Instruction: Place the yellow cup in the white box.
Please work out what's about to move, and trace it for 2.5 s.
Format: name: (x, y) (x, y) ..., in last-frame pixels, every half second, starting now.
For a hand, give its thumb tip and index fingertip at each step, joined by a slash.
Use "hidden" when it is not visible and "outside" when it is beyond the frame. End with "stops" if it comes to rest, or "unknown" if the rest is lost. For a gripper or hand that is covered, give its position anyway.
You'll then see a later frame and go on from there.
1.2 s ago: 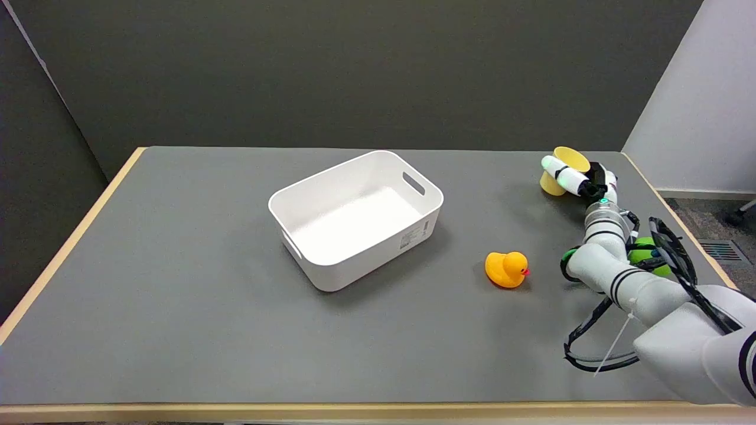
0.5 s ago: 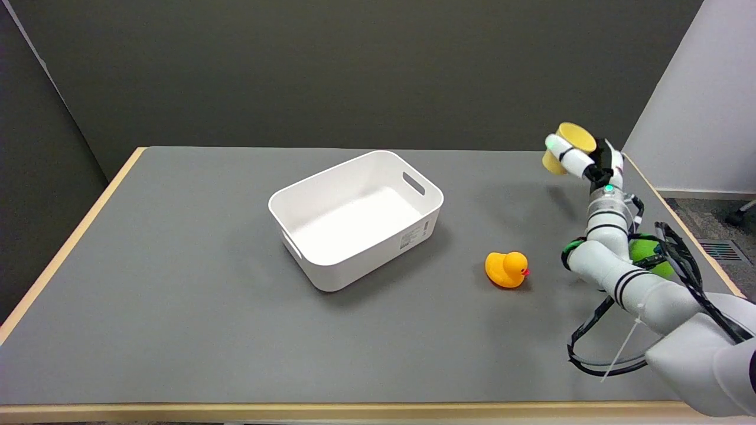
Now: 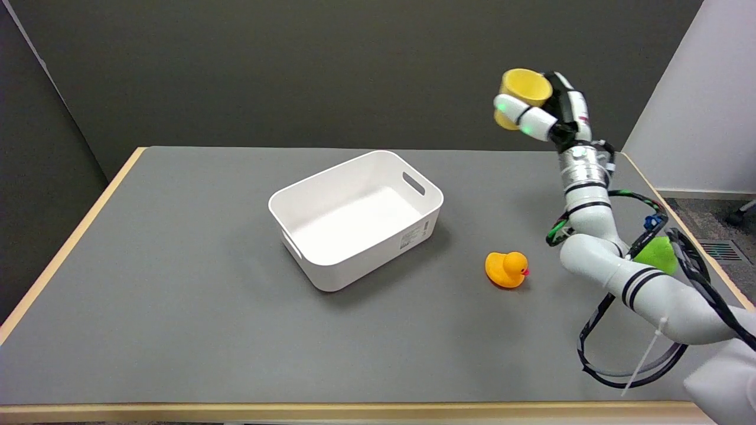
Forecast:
yellow cup: (521, 99) (443, 108) (384, 127) (356, 161) (334, 198) (325, 214)
white robot hand: (497, 102)/(532, 79) (422, 127)/(447, 81) (368, 153)/(383, 97) (341, 185)/(355, 130) (320, 218)/(335, 168) (318, 202)/(325, 153)

